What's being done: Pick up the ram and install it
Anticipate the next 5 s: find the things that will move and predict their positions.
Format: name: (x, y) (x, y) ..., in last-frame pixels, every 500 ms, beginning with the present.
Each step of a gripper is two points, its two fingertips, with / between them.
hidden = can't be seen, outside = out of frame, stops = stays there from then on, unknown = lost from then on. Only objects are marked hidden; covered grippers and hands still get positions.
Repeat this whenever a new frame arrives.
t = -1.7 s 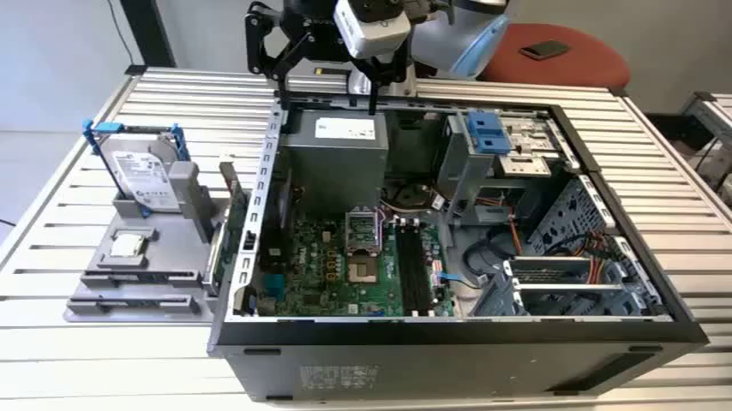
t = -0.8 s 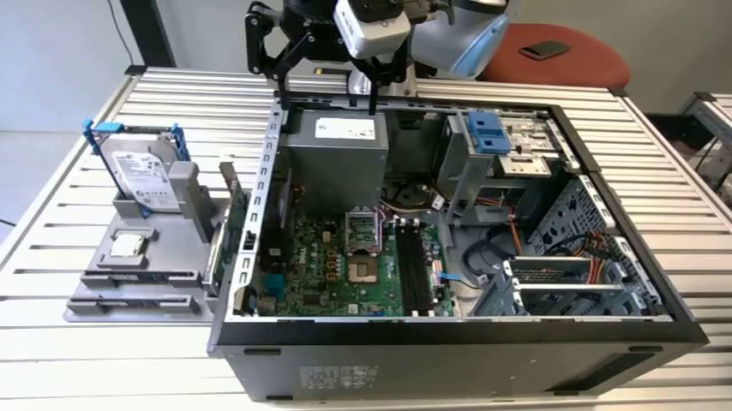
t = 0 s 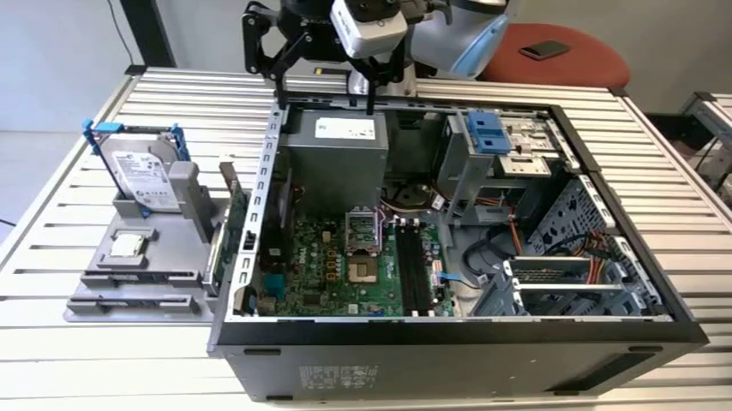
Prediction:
gripper: (366, 111)/(288, 107) (323, 118)/(323, 118) (308, 118)/(308, 118) (291, 117)/(291, 117) (277, 117)/(277, 117) (263, 117)/(263, 117) (248, 116)/(248, 116) (234, 116)/(234, 116) (221, 116)/(221, 116) (208, 115)/(208, 115) (195, 115)/(195, 115)

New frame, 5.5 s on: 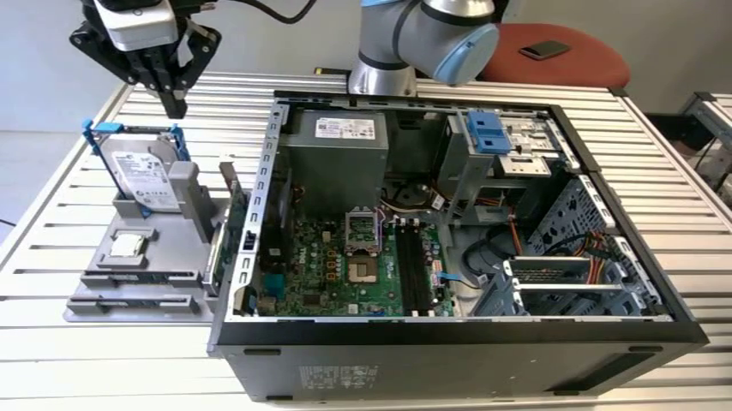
gripper: (180, 115)/(180, 115) (166, 115)/(166, 115) (153, 114)/(153, 114) (139, 114)/(139, 114) (126, 114)/(126, 114) (118, 113)/(118, 113) (114, 113)/(114, 113) (114, 113)/(114, 113) (112, 118)/(112, 118) (107, 125)/(107, 125) (102, 133)/(102, 133)

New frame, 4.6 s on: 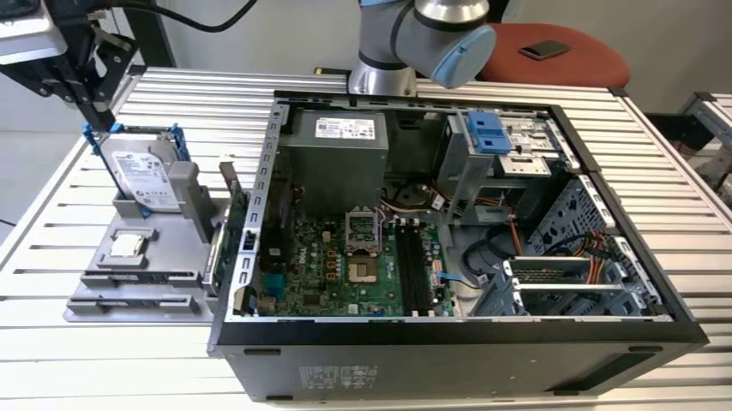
gripper: (106, 127)/(106, 127) (101, 134)/(101, 134) (96, 143)/(96, 143) (91, 152)/(91, 152) (85, 161)/(85, 161) (80, 169)/(80, 169) (73, 176)/(73, 176) (68, 181)/(68, 181) stops

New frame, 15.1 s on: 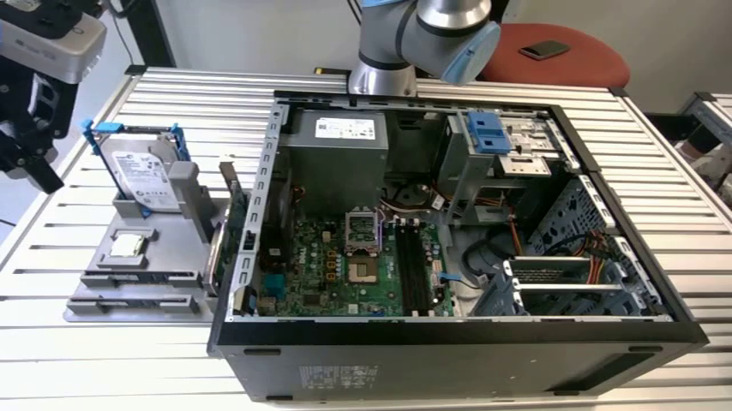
gripper: (51, 187)/(51, 187) (52, 187)/(52, 187) (54, 187)/(54, 187) (57, 188)/(57, 188) (61, 187)/(61, 187) (62, 187)/(62, 187) (61, 186)/(61, 186) (61, 186)/(61, 186) (61, 186)/(61, 186) (64, 173)/(51, 195) (72, 142)/(29, 216)

